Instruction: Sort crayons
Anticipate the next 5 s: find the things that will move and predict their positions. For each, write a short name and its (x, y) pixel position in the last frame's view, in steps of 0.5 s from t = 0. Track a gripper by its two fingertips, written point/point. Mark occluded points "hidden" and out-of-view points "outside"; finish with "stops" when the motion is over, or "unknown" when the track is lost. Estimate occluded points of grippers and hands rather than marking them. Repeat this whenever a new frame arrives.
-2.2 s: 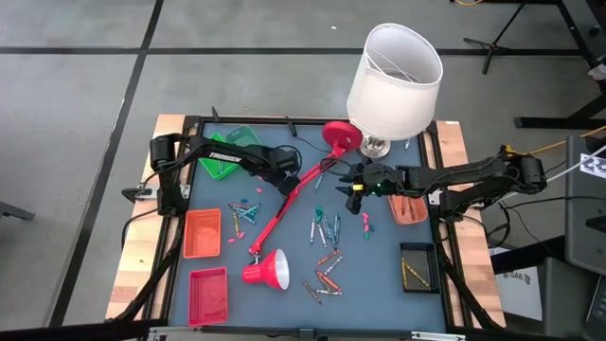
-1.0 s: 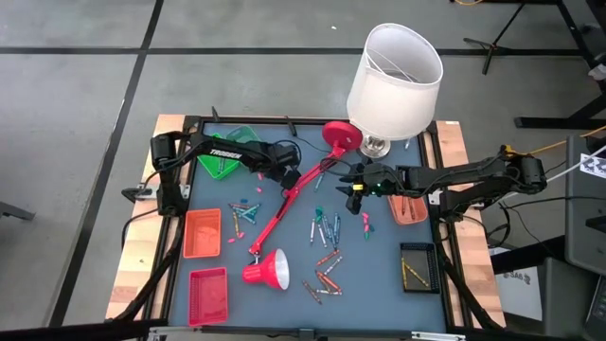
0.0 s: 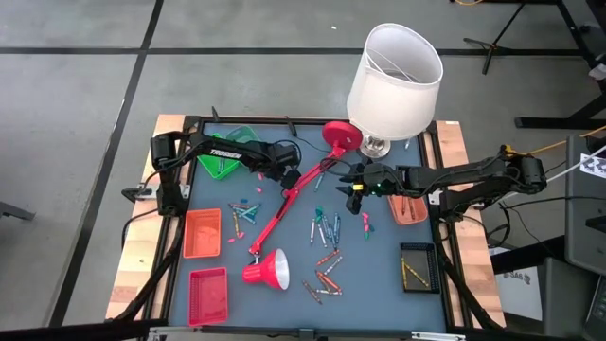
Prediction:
robot's left gripper: (276, 171)/(277, 172) (278, 166)/(279, 166) (301, 167)/(302, 168) (325, 172)/(326, 173) (329, 176)/(329, 177) (329, 180)/(330, 181) (325, 180)/(326, 181) (320, 177)/(322, 181) (307, 159)/(310, 165) (281, 142)/(283, 148) (273, 138)/(276, 143)
robot's right gripper: (336, 188)/(340, 181) (336, 188)/(340, 181) (334, 184)/(337, 177) (330, 175)/(334, 168) (330, 172)/(335, 167) (330, 172)/(335, 166) (332, 174)/(336, 168) (333, 175)/(337, 169) (332, 174)/(337, 169) (321, 171)/(327, 168) (315, 182)/(322, 180)

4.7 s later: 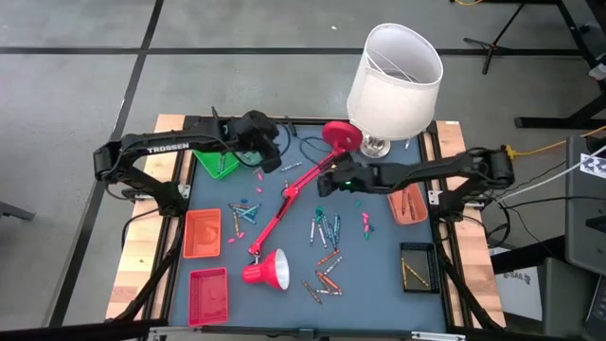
green crayon: hidden hidden hidden hidden hidden hidden hidden (325, 189) (303, 177) (299, 175) (296, 174)
robot's left gripper: (276, 140)/(278, 145) (273, 139)/(276, 144) (273, 139)/(276, 144) (273, 139)/(276, 144) (273, 139)/(276, 144) (272, 140)/(275, 145) (269, 143)/(272, 148) (272, 153)/(273, 159) (280, 167)/(279, 173) (290, 168)/(289, 175) (292, 173)/(291, 179)
robot's right gripper: (319, 177)/(326, 175) (315, 185)/(322, 183) (318, 187)/(325, 186) (323, 192)/(330, 190) (326, 192)/(332, 190) (329, 191)/(330, 191) (331, 197)/(332, 197) (331, 196)/(332, 195) (311, 184)/(311, 183) (302, 180)/(302, 179) (302, 180)/(302, 179)

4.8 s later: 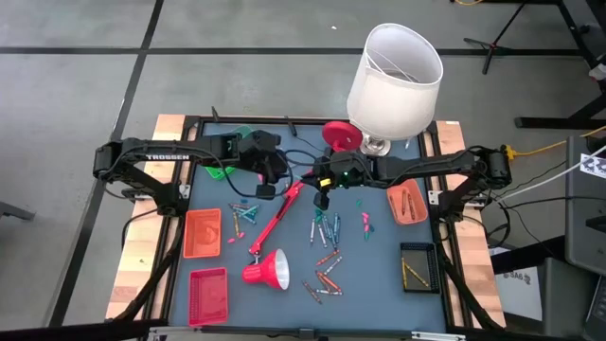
green crayon: (296, 174) (296, 174) (297, 176) (297, 176) (296, 176) (288, 172) hidden hidden hidden hidden (225, 165)
robot's left gripper: (291, 170)/(290, 176) (293, 174)/(291, 180) (296, 175)/(294, 182) (295, 174)/(294, 180) (295, 177)/(294, 177) (293, 175)/(293, 175) (245, 158)/(245, 159) (217, 151)/(218, 152) (216, 148)/(217, 149) (221, 153)/(221, 154) (221, 153)/(221, 154)

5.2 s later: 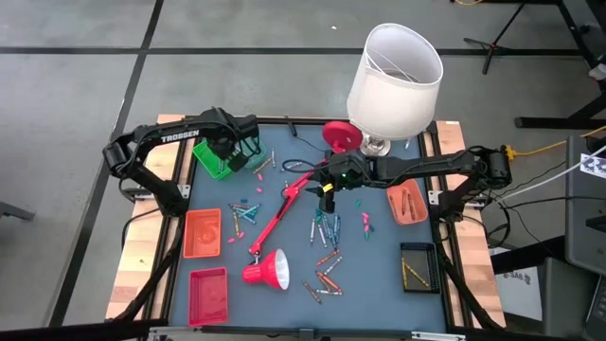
robot's left gripper: (220, 151)/(221, 152) (228, 138)/(234, 144) (291, 138)/(295, 144) (293, 159)/(296, 164) (291, 163)/(294, 168) (292, 166)/(293, 167) (292, 159)/(292, 159) (270, 139)/(270, 140) (242, 139)/(242, 140) (248, 136)/(250, 141) (270, 129)/(273, 132)

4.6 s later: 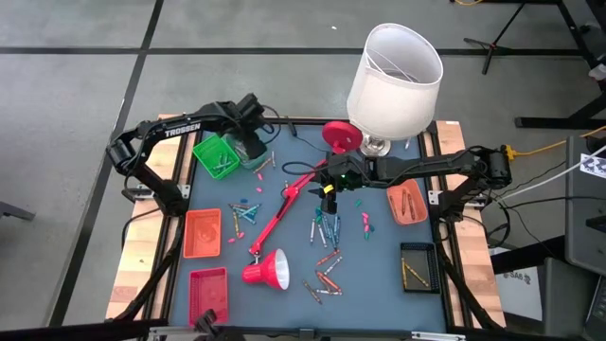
robot's left gripper: (252, 136)/(255, 140) (273, 129)/(276, 132) (288, 119)/(291, 122) (273, 137)/(276, 139) (273, 144)/(277, 146) (274, 145)/(278, 148) (273, 149)/(276, 152) (273, 151)/(277, 153) (277, 151)/(281, 154) (273, 148)/(276, 150) (272, 147)/(275, 149)

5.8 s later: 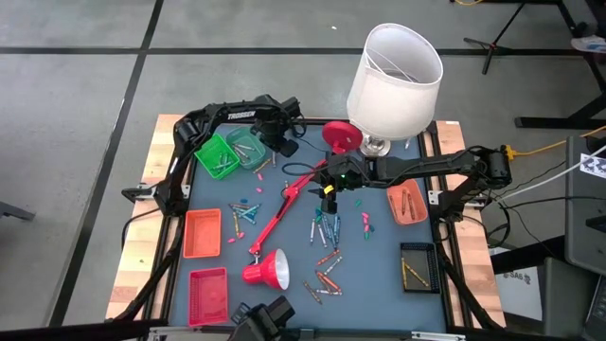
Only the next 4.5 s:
robot's left gripper: (274, 150)/(278, 153) (276, 150)/(280, 153) (270, 148)/(273, 151) (270, 148)/(274, 151) (272, 146)/(273, 150) (278, 160)/(276, 164) (280, 161)/(277, 165) (281, 160)/(280, 163) (282, 161)/(282, 162) (286, 159)/(286, 159)
robot's right gripper: (309, 191)/(310, 181) (309, 191)/(310, 182) (309, 191)/(310, 181) (309, 191)/(310, 181) (309, 191)/(310, 181) (309, 192)/(310, 182) (309, 192)/(310, 182) (309, 192)/(310, 182) (321, 191)/(322, 181) (335, 195)/(336, 186)

